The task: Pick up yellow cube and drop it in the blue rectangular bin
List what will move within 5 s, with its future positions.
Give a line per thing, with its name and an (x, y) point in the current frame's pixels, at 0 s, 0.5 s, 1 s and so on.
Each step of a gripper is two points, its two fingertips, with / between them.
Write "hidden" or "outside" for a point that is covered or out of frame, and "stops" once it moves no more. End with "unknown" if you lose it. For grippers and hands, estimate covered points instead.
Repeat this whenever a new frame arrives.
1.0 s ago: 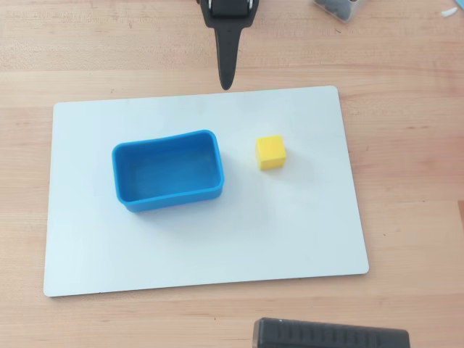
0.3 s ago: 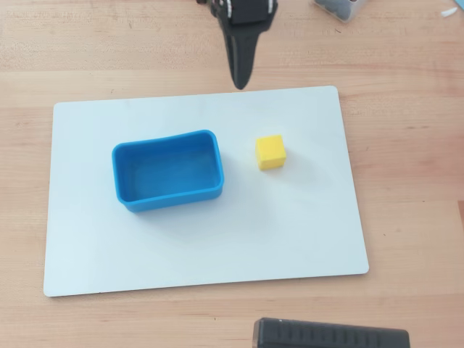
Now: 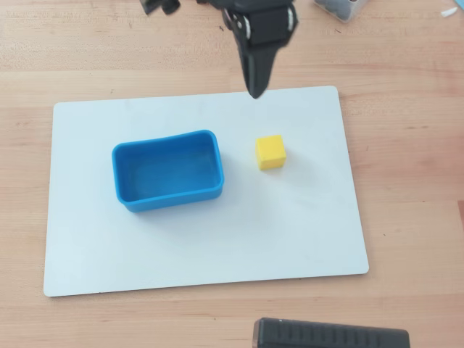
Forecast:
yellow cube: (270, 152) (270, 152) (270, 152) (270, 152) (270, 152) (269, 149) (268, 139) (231, 137) (185, 145) (162, 157) (199, 158)
gripper: (256, 97)/(256, 97) (270, 124)/(270, 124) (272, 131)/(276, 144) (272, 137)/(280, 165) (271, 144)/(279, 171) (270, 144)/(274, 158) (269, 137)/(273, 151) (241, 133)/(242, 148) (178, 146)/(173, 160) (169, 158)/(163, 171) (158, 154)/(149, 173)

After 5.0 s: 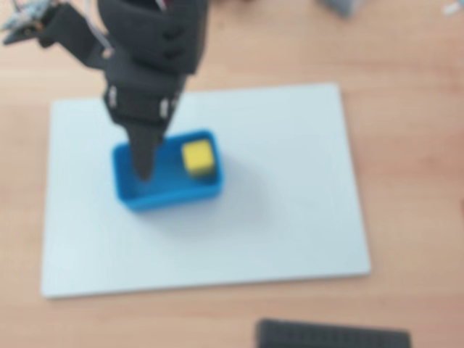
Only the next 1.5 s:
gripper: (158, 154)/(149, 173) (188, 110)/(188, 111) (224, 97)/(224, 97) (226, 94)/(226, 94)

